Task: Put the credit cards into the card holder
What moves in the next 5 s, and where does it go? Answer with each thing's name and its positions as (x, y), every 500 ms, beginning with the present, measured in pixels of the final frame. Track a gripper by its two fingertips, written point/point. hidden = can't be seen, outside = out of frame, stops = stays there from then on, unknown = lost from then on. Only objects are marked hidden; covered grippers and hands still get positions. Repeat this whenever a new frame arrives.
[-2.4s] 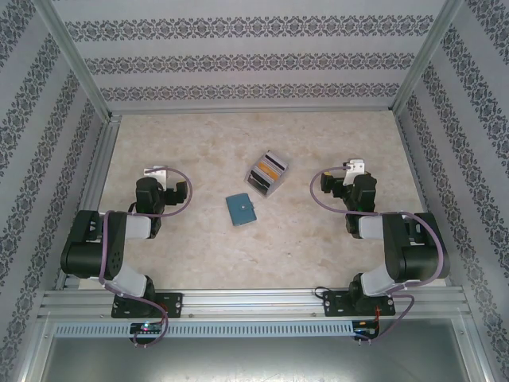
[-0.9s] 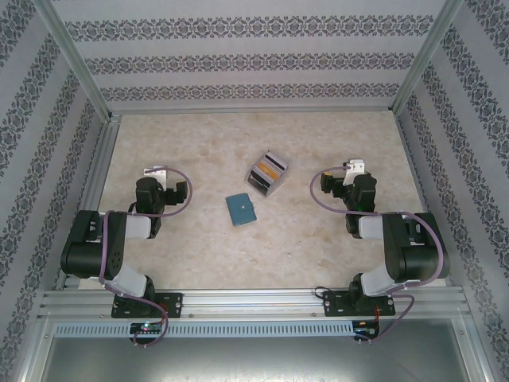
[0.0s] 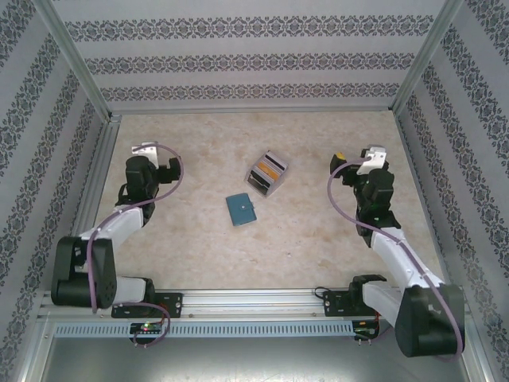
robot's left gripper: (147, 159)/(175, 158) (158, 168)/(182, 159) (175, 184)/(195, 172) (189, 189)/(209, 179) (201, 186)/(223, 178) (200, 192)/(222, 184) (198, 196)/(220, 187) (197, 197)/(219, 187) (197, 197)/(219, 187) (198, 199)/(220, 189) (205, 196)/(224, 186)
robot's right gripper: (340, 154)/(369, 157) (315, 164)/(338, 170) (270, 190)/(294, 188) (254, 197)/(276, 193) (249, 199)/(260, 197) (237, 202)/(246, 199) (240, 207)/(248, 204) (240, 210)/(250, 205) (241, 209)/(248, 206) (243, 207)/(244, 207) (243, 203)/(243, 203)

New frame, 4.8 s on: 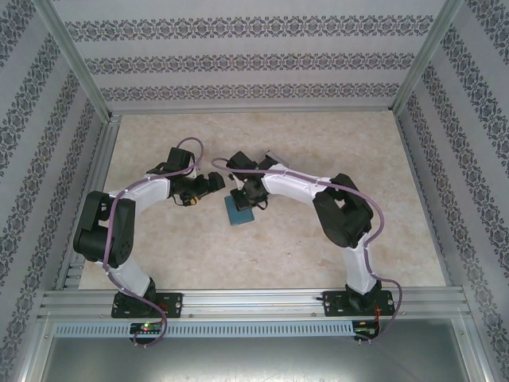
robot's left gripper: (201, 197)/(222, 187) (207, 195)/(226, 185) (208, 195)/(226, 185) (210, 197)/(226, 188) (216, 203)/(232, 195) (216, 205)/(231, 196) (218, 205)/(231, 197) (224, 199)/(226, 198) (225, 197)/(225, 196) (222, 204)/(222, 204) (222, 204)/(222, 204)
robot's right gripper: (243, 206)/(243, 205) (242, 200)/(242, 200) (244, 193)/(244, 193) (247, 194)/(248, 194) (244, 190)/(244, 191) (239, 194)/(239, 194) (238, 194)/(238, 194) (243, 199)/(244, 199) (269, 212)/(269, 212) (276, 218)/(276, 218) (282, 207)/(288, 210)

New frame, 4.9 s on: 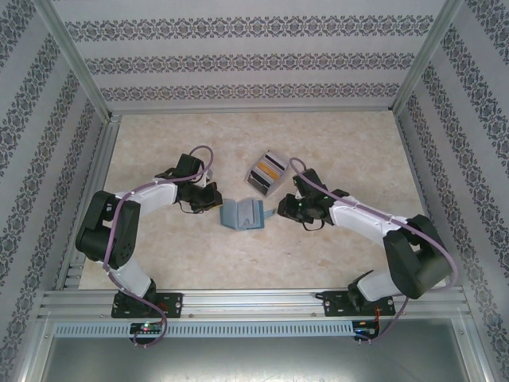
robot's left gripper: (222, 204)/(222, 204) (222, 204)/(223, 204) (220, 207)/(223, 206) (213, 211)/(219, 209) (211, 208)/(218, 206) (211, 193)/(219, 190) (215, 192)/(223, 189) (225, 180)/(232, 176) (244, 181)/(251, 176) (250, 187)/(257, 181) (248, 193)/(255, 188)
robot's right gripper: (281, 211)/(287, 213) (254, 193)/(259, 194) (241, 208)/(246, 210) (246, 210)/(250, 211) (247, 210)/(252, 211) (247, 209)/(252, 210) (248, 205)/(253, 206) (267, 182)/(272, 184) (284, 164)/(291, 167) (269, 165)/(278, 166) (260, 171)/(269, 170)

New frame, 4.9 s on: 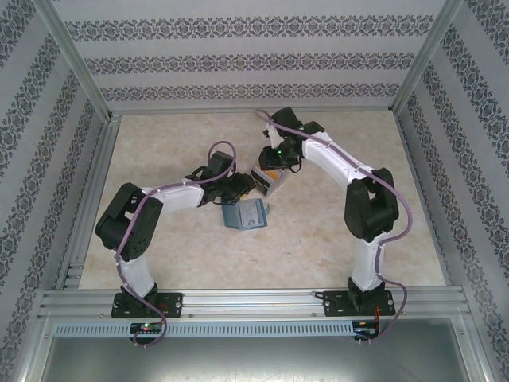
black credit card: hidden hidden (275, 162) (276, 162) (277, 162) (277, 162) (277, 162) (277, 162) (276, 160) (276, 156) (278, 150)
robot's right gripper: (264, 167)/(273, 166) (263, 172)/(272, 170) (280, 151)/(290, 151) (274, 159)/(284, 159) (271, 160)/(281, 160) (268, 162)/(280, 161) (268, 161)/(279, 160) (270, 160)/(279, 159) (271, 158)/(279, 157) (276, 157)/(279, 157) (280, 155)/(281, 155)

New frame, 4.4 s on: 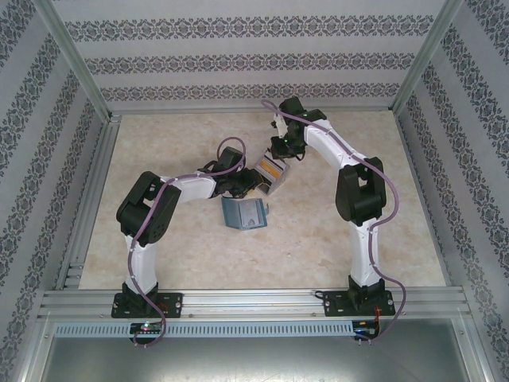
black credit card: (276, 158) (278, 151) (280, 145) (273, 151) (263, 176) (252, 198) (246, 206) (245, 210) (243, 214) (240, 213) (238, 210)
robot's left gripper: (254, 188)/(261, 183) (254, 188)/(261, 183) (253, 189)/(260, 184) (253, 183)/(260, 179) (239, 178)/(248, 175) (223, 202)/(231, 198) (217, 216)/(223, 213) (215, 223)/(218, 222) stops
robot's right gripper: (275, 157)/(278, 157) (280, 155)/(281, 155) (282, 146)/(283, 146) (278, 144)/(279, 144) (267, 177)/(267, 177) (256, 198)/(257, 198) (251, 208)/(252, 208) (249, 212)/(250, 212) (247, 214)/(248, 214) (245, 212)/(245, 213) (241, 210)/(242, 210)

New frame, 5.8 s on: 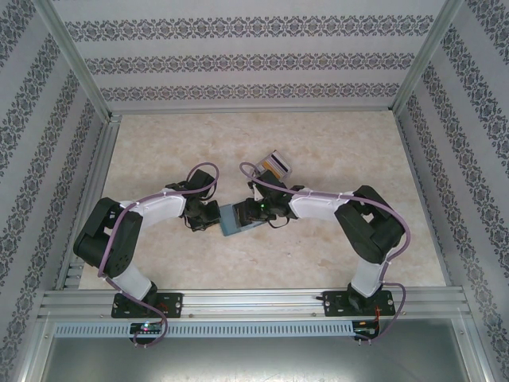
teal card holder: (242, 217) (242, 218) (243, 218) (243, 219) (243, 220) (243, 219) (242, 219) (241, 219) (237, 221) (233, 223) (230, 225)
black credit card: (242, 214) (242, 214) (242, 214) (237, 218) (231, 221) (231, 221) (231, 220) (231, 220) (229, 225) (226, 229) (224, 232)
robot's left gripper: (215, 223)/(215, 223) (215, 223)/(216, 223) (216, 222)/(216, 222) (216, 222)/(216, 222) (216, 222)/(217, 222) (215, 212)/(217, 211) (221, 193)/(224, 192) (229, 196)/(232, 195) (233, 199)/(235, 199) (225, 214)/(227, 213) (217, 218)/(219, 217)
robot's right gripper: (241, 215)/(249, 216) (247, 212)/(252, 212) (248, 212)/(251, 212) (242, 215)/(244, 214) (238, 219)/(241, 218) (249, 204)/(254, 204) (263, 208)/(268, 208) (272, 228)/(277, 228) (268, 226)/(272, 227) (264, 224)/(268, 224) (251, 211)/(255, 212)

